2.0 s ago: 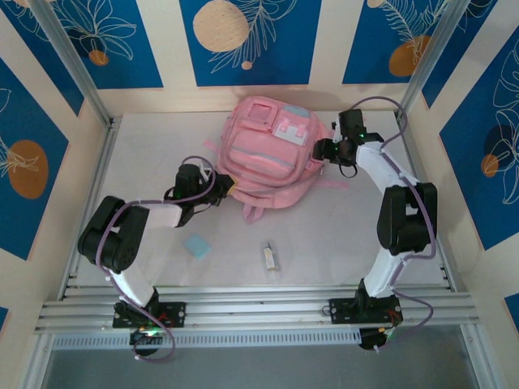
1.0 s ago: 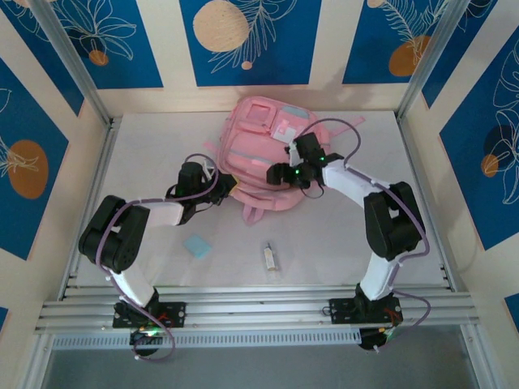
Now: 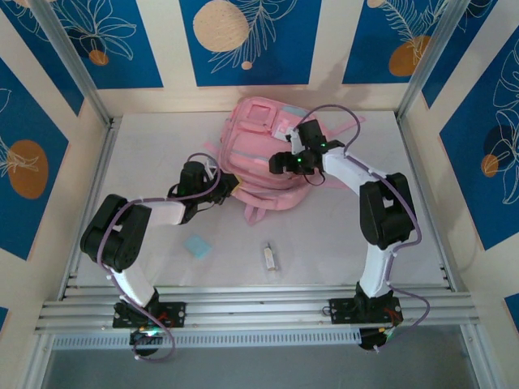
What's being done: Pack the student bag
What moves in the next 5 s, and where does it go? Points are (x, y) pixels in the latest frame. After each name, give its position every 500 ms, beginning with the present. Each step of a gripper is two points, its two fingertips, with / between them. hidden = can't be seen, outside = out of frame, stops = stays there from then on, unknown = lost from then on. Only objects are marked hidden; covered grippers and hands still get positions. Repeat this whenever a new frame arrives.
pink backpack: (273, 153) (273, 154) (272, 154) (269, 153) (268, 153) (266, 153) (266, 153) (268, 157) (270, 161) stops
robot's left gripper: (242, 181)/(242, 181) (241, 181)/(241, 181) (235, 182)/(236, 180) (243, 186)/(255, 187) (255, 189)/(267, 191) (261, 184)/(269, 185) (262, 189)/(263, 189) (238, 182)/(238, 182) (263, 186)/(263, 186) (276, 189)/(276, 189) (266, 197)/(266, 197)
robot's right gripper: (272, 168)/(293, 168) (257, 184)/(277, 187) (279, 172)/(299, 176) (278, 170)/(282, 172) (276, 168)/(276, 168) (274, 166)/(275, 167) (275, 168)/(275, 169) (281, 168)/(282, 168) (305, 152)/(308, 155) (298, 167)/(307, 179) (294, 176)/(295, 176)

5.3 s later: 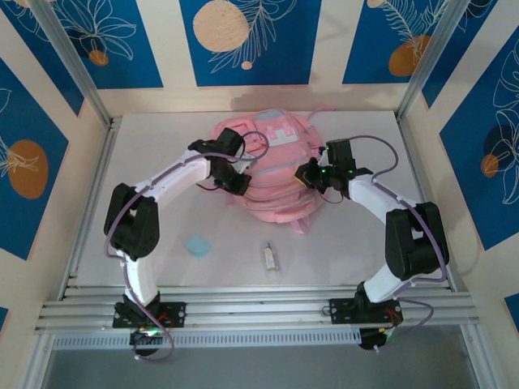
small glue bottle: (269, 258) (269, 258) (269, 258) (269, 258) (269, 258) (280, 237) (302, 203) (317, 194) (333, 186) hidden hidden
robot's left gripper: (242, 191)/(243, 191) (231, 176)/(233, 177) (212, 172)/(229, 178) (203, 170)/(230, 171) (191, 177)/(215, 170) (202, 178)/(226, 176) (246, 169)/(267, 182) (265, 179)/(279, 194) (272, 187)/(272, 187) (271, 166)/(271, 166) (273, 162)/(273, 162)
robot's right gripper: (297, 175)/(298, 175) (292, 167)/(292, 168) (278, 171)/(295, 175) (255, 247)/(281, 241) (264, 267)/(284, 260) (266, 252)/(278, 250) (316, 190)/(327, 194) (341, 180)/(349, 187) (338, 180)/(345, 187) (315, 182)/(322, 188) (280, 169)/(288, 177)

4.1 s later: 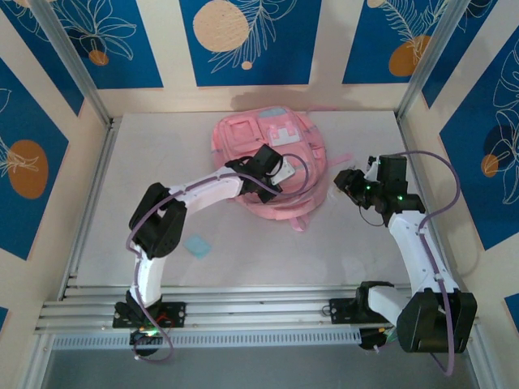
blue sticky note pad: (198, 246) (198, 246) (198, 246) (198, 246) (198, 246) (198, 246) (198, 246) (198, 246) (199, 244) (202, 240) (206, 233)
robot's left gripper: (272, 187)/(272, 187) (272, 165)/(272, 165) (274, 161)/(274, 161) (274, 159)/(274, 159) (258, 157)/(273, 163) (213, 189)/(241, 198) (177, 241)/(206, 235) (183, 250)/(207, 234) (184, 250)/(199, 240) (193, 234)/(205, 226) (197, 230)/(208, 222)
robot's right gripper: (336, 179)/(343, 187) (306, 181)/(313, 188) (277, 164)/(287, 177) (272, 161)/(276, 167) (274, 169)/(283, 177) (272, 195)/(296, 203) (265, 202)/(290, 206) (267, 204)/(294, 206) (268, 203)/(295, 205) (264, 206)/(290, 207) (245, 220)/(265, 218)

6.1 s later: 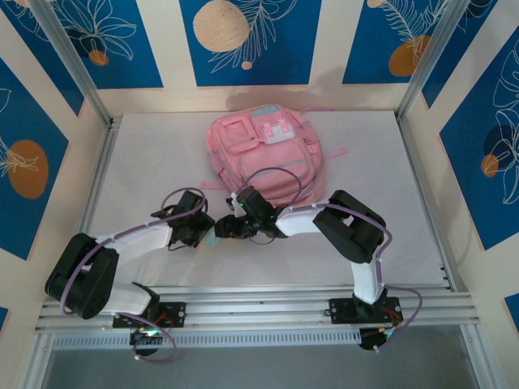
blue sticky note pad: (209, 234) (209, 234) (209, 234) (212, 231) (221, 218) (254, 187) (328, 182) (341, 189) (339, 189) (303, 190) (285, 172)
robot's left gripper: (202, 236)/(210, 225) (202, 236)/(210, 224) (202, 236)/(210, 224) (202, 236)/(213, 220) (192, 215)/(210, 195) (223, 171)/(237, 165) (273, 165)/(287, 174) (275, 175)/(286, 191) (279, 182)/(279, 182) (280, 161)/(280, 161) (285, 161)/(285, 161)
robot's right gripper: (214, 233)/(223, 233) (214, 234)/(224, 233) (211, 234)/(217, 233) (214, 229)/(215, 229) (226, 218)/(227, 218) (260, 190)/(260, 190) (331, 184)/(332, 184) (345, 191)/(345, 191) (343, 191)/(343, 191) (311, 192)/(311, 192) (281, 169)/(281, 170)

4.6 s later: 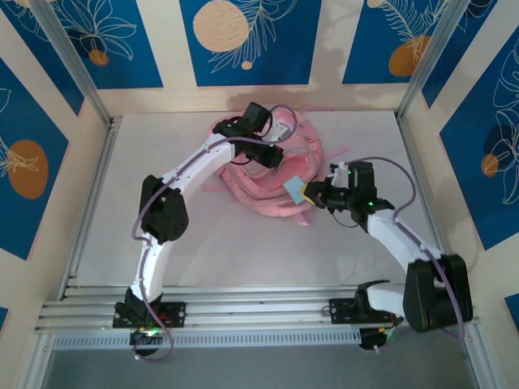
blue sticky note pad: (296, 190) (282, 168) (281, 166) hidden hidden hidden hidden hidden hidden hidden hidden
robot's left gripper: (281, 162)/(281, 162) (283, 159)/(283, 159) (284, 157)/(284, 158) (276, 155)/(292, 157) (239, 154)/(254, 155) (250, 167)/(251, 167) (260, 184)/(260, 184) (264, 181)/(264, 181) stops
robot's right gripper: (301, 191)/(302, 191) (279, 165)/(279, 166) (283, 161)/(287, 169) (299, 174)/(311, 184) (302, 193)/(314, 203) (301, 196)/(309, 201) (310, 174)/(320, 179) (282, 193)/(296, 198) (269, 197)/(279, 201) (278, 198)/(279, 198) (296, 203)/(297, 202)

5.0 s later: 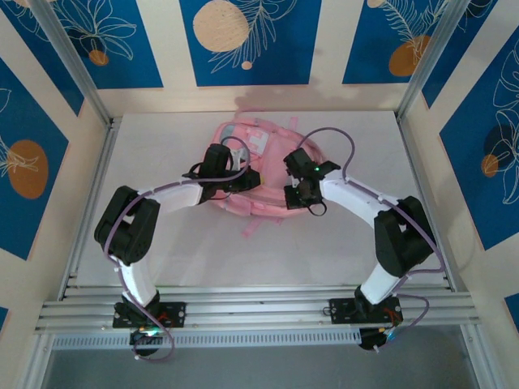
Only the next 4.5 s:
pink backpack: (267, 167) (271, 165) (284, 173) (280, 175) (277, 177) (277, 177) (278, 176) (277, 174) (272, 172) (268, 171)
robot's left gripper: (262, 180)/(262, 180) (260, 175)/(260, 175) (249, 163)/(262, 160) (231, 185)/(247, 177) (235, 188)/(250, 181) (229, 187)/(244, 179) (228, 207)/(243, 199) (246, 196)/(246, 195) (240, 191)/(240, 191) (218, 170)/(222, 168)
robot's right gripper: (296, 203)/(297, 202) (291, 203)/(291, 203) (252, 209)/(253, 209) (248, 217)/(249, 217) (249, 221)/(250, 221) (249, 220)/(250, 220) (247, 218)/(247, 218) (264, 219)/(265, 219) (320, 202)/(321, 202) (281, 209)/(281, 209)

